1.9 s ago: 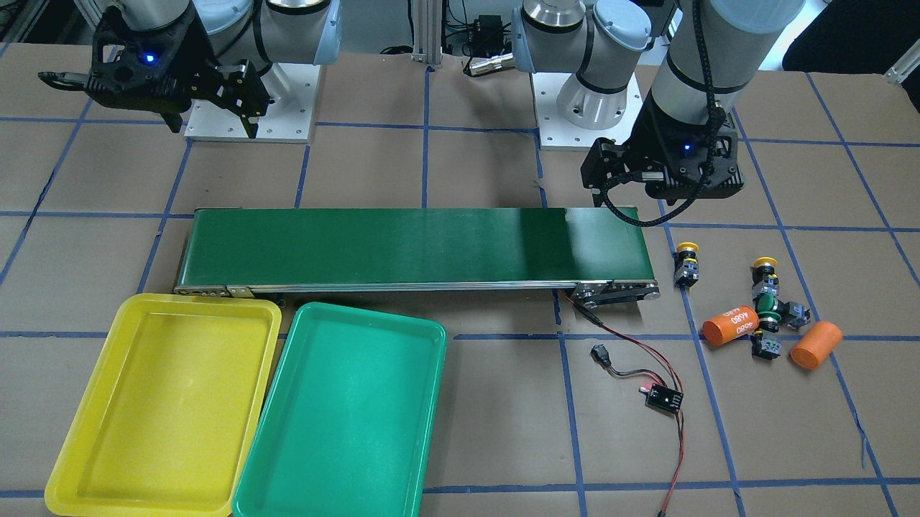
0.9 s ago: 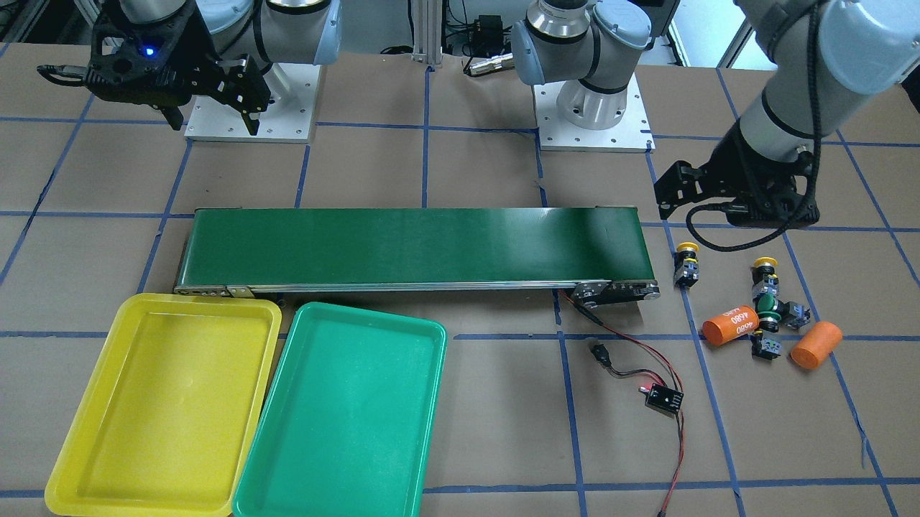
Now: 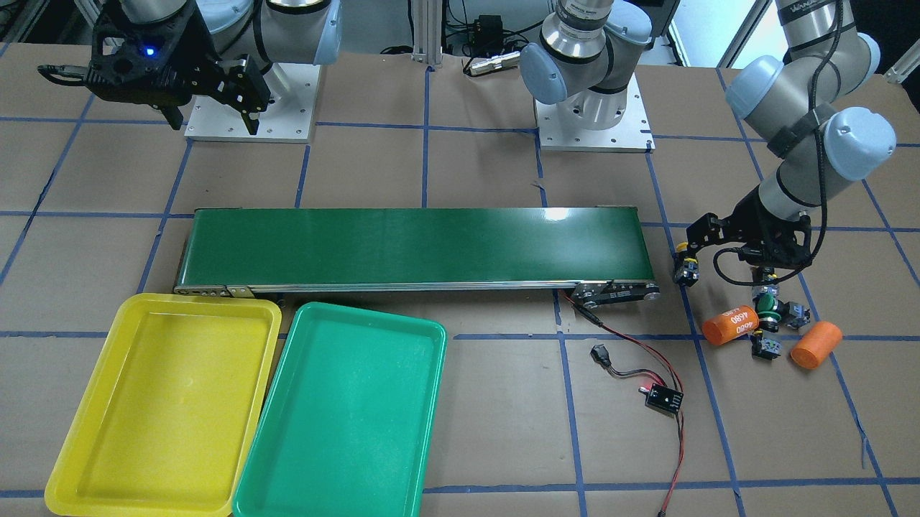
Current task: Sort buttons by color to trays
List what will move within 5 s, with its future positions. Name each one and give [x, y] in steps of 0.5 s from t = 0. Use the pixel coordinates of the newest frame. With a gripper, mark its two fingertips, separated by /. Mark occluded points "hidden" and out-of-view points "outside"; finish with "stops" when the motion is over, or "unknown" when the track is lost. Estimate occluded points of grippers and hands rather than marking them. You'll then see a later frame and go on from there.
yellow-capped push button: [687, 264] [687, 264] [687, 264] [687, 264] hidden hidden hidden [572, 240] [565, 241] [556, 242] [547, 244]
robot's left gripper: [735, 257]/[689, 252] [709, 269]/[664, 258] [706, 274]/[664, 265] [694, 277]/[676, 273] [708, 271]/[691, 266] [643, 258]/[626, 249] [588, 249]/[577, 234] [577, 246]/[572, 228] [594, 263]/[578, 218] [669, 307]/[638, 262] [745, 354]/[706, 311]

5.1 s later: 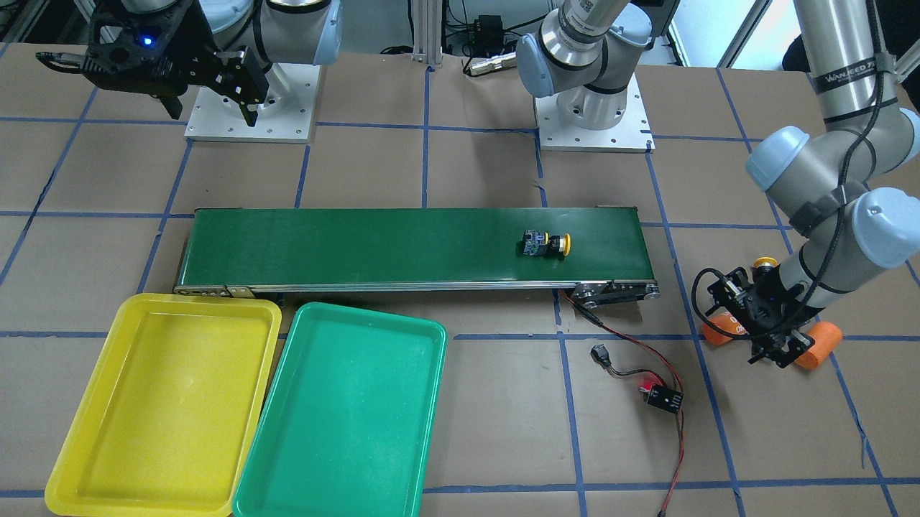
yellow-capped push button: [546, 244] [535, 244] [525, 244] [514, 245] [504, 246] [494, 246] [483, 246] [472, 246] [461, 246] [451, 246] [441, 246]
orange cylinder marked 4680: [730, 326] [730, 326] [720, 318] [682, 288] [644, 258] [598, 235] [575, 239] [563, 243] [552, 243] [542, 243] [532, 243]
robot's left gripper: [748, 357]/[709, 314] [744, 351]/[711, 310] [737, 348]/[710, 313] [726, 322]/[710, 299] [653, 277]/[644, 252] [590, 248]/[587, 224] [585, 250]/[581, 215] [653, 269]/[634, 226] [761, 301]/[718, 261] [807, 359]/[757, 321] [794, 374]/[748, 340]
robot's right gripper: [251, 123]/[182, 115] [251, 126]/[187, 111] [251, 145]/[198, 118] [253, 179]/[210, 146] [262, 186]/[227, 150] [279, 186]/[244, 152] stops

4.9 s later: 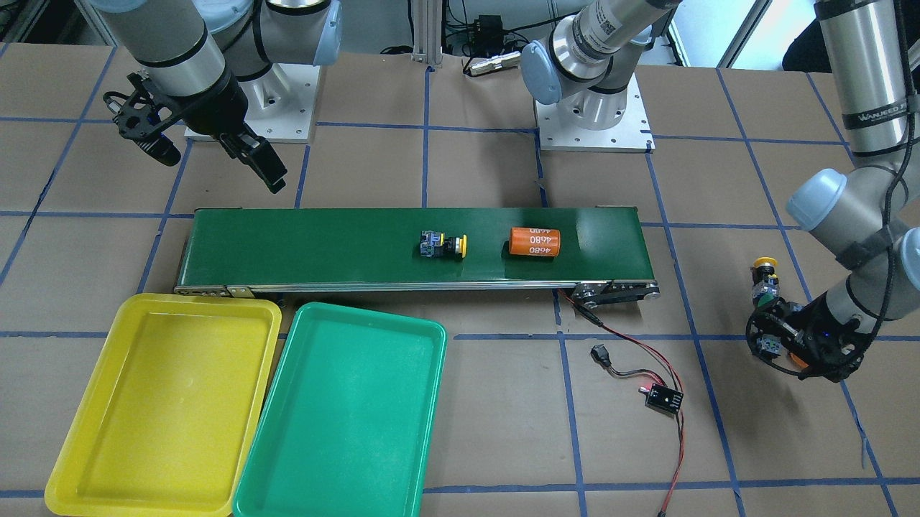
yellow-capped push button: [443, 246] [433, 246] [423, 246] [413, 246] [404, 246] [394, 246] [383, 246] [372, 246] [361, 246] [349, 246] [338, 246]
orange cylinder marked 4680: [533, 243] [524, 243] [514, 243] [505, 243] [496, 243] [486, 243] [475, 243] [464, 243] [453, 243] [442, 243] [430, 243]
green-capped push button: [768, 337] [760, 328] [753, 319] [738, 305] [658, 261] [600, 235] [580, 243] [566, 246] [555, 246] [544, 246] [533, 246]
robot's left gripper: [798, 375]/[751, 340] [783, 360]/[749, 334] [776, 348]/[757, 333] [740, 318]/[724, 300] [661, 259]/[653, 237] [588, 245]/[585, 224] [581, 256]/[577, 224] [646, 275]/[625, 230] [717, 302]/[683, 259] [836, 345]/[784, 307] [848, 353]/[802, 319]
robot's right gripper: [277, 187]/[240, 155] [278, 187]/[240, 156] [278, 187]/[240, 155] [278, 187]/[240, 155] [279, 186]/[241, 154] [278, 187]/[241, 154] [279, 189]/[243, 156] [285, 199]/[256, 162] [288, 224]/[266, 187] [293, 238]/[273, 201] [300, 246]/[280, 209]

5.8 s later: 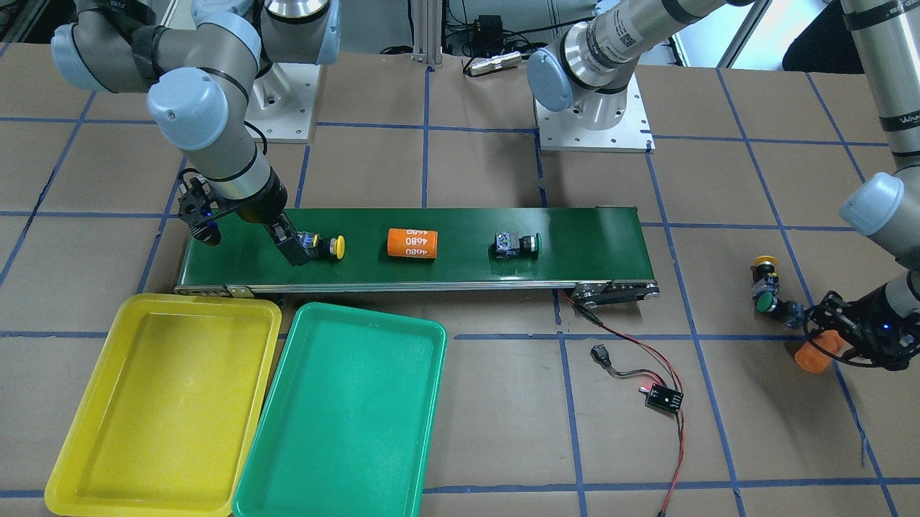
yellow-capped push button: [321, 247] [309, 247] [302, 245] [292, 243] [257, 287] [222, 341] [195, 383] stops
orange cylinder marked 4680: [411, 244] [401, 244] [390, 244] [378, 244] [366, 244] [355, 244] [344, 244] [333, 244] [323, 244] [312, 244] [302, 244]
green-capped push button: [516, 246] [506, 246] [495, 246] [483, 246] [473, 246] [463, 246] [452, 246] [441, 246] [431, 246] [421, 246] [411, 246]
plain orange cylinder: [819, 349] [823, 354] [819, 351] [806, 344] [724, 301] [640, 253] [572, 219] [565, 235] [557, 247] [547, 240] [536, 235]
robot's left gripper: [843, 359]/[809, 334] [840, 362]/[810, 340] [835, 361]/[809, 343] [817, 353]/[794, 333] [728, 333]/[712, 307] [610, 270]/[605, 243] [578, 227]/[576, 203] [585, 239]/[579, 200] [648, 253]/[627, 208] [728, 277]/[705, 232] [777, 314]/[768, 271]
robot's right gripper: [303, 259]/[283, 221] [304, 263]/[286, 228] [295, 258]/[288, 244] [275, 259]/[268, 245] [212, 288]/[203, 273] [168, 364]/[156, 347] [178, 382]/[153, 347] [182, 304]/[149, 263] [212, 229]/[183, 189] [274, 230]/[249, 191] [299, 232]/[278, 191]

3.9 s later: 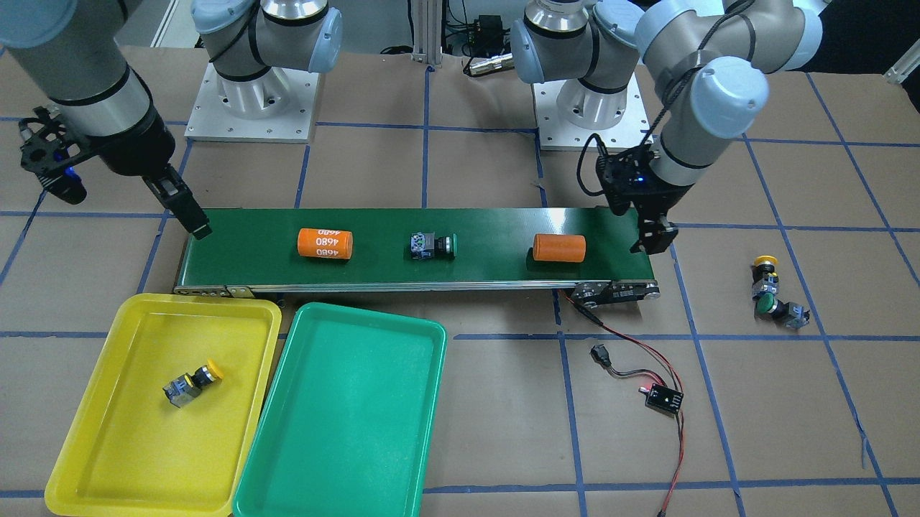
orange cylinder marked 4680: [325, 244] [314, 244] [304, 244] [293, 244] [282, 244] [271, 244] [259, 244] [250, 244] [239, 244] [229, 244] [218, 244]
green-capped push button: [433, 246] [423, 246] [413, 246] [403, 246] [393, 246] [383, 246] [374, 247] [366, 252] [362, 270] [360, 303] [359, 337]
plain orange cylinder: [559, 248] [549, 241] [538, 234] [528, 237] [518, 240] [508, 239] [498, 238] [489, 238] [480, 238] [470, 238] [460, 238]
green-capped push button: [783, 310] [783, 310] [783, 310] [783, 310] [783, 310] [771, 303] [741, 292] [651, 265] [597, 250] [582, 246] [568, 243]
robot's left gripper: [632, 249]/[615, 205] [716, 271]/[690, 226] [771, 307]/[758, 263] [788, 339]/[791, 300] [788, 341]/[791, 306] [785, 331]/[786, 316] [748, 311]/[749, 295] [658, 281]/[658, 263] [597, 256]/[596, 239] [598, 261]/[593, 228] [689, 269]/[666, 226]
robot's right gripper: [203, 236]/[172, 196] [265, 230]/[240, 191] [294, 232]/[273, 192] [325, 244]/[304, 204] [350, 255]/[332, 216] [355, 259]/[338, 219] [354, 266]/[338, 225] [351, 267]/[341, 242] [334, 278]/[329, 259] [321, 320]/[316, 299] [330, 360]/[324, 339]

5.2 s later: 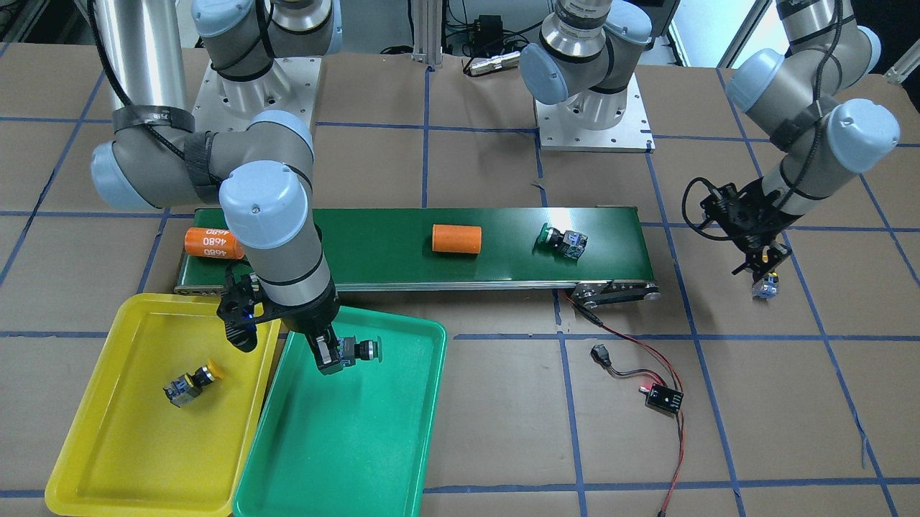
orange cylinder marked 4680: [214, 244] [204, 243] [178, 247] [150, 253] [128, 257] stops
plain orange cylinder: [456, 238] [446, 238] [435, 239] [425, 239] [414, 240] [404, 240] [393, 240] [383, 240] [372, 240] [362, 240] [354, 240]
green-capped push button: [562, 241] [553, 241] [543, 241] [533, 241] [522, 241] [512, 241] [502, 241] [492, 241] [481, 241] [471, 241] [463, 241]
yellow-capped push button: [765, 277] [765, 277] [764, 277] [763, 276] [748, 272] [690, 259] [632, 245] [603, 242] [591, 245] [581, 246] [574, 246]
robot's left gripper: [729, 271]/[698, 231] [784, 284]/[740, 256] [783, 290]/[741, 267] [769, 285]/[752, 276] [756, 281]/[741, 270] [690, 265]/[681, 250] [635, 253]/[630, 236] [605, 254]/[600, 230] [610, 265]/[588, 218] [634, 229]/[587, 187] [644, 207]/[583, 181]
robot's right gripper: [333, 365]/[327, 344] [336, 361]/[328, 341] [343, 366]/[327, 333] [343, 368]/[315, 329] [339, 356]/[304, 321] [331, 321]/[296, 284] [323, 270]/[294, 228] [324, 262]/[298, 218] [311, 259]/[289, 213] [288, 266]/[270, 218] [292, 264]/[273, 216]

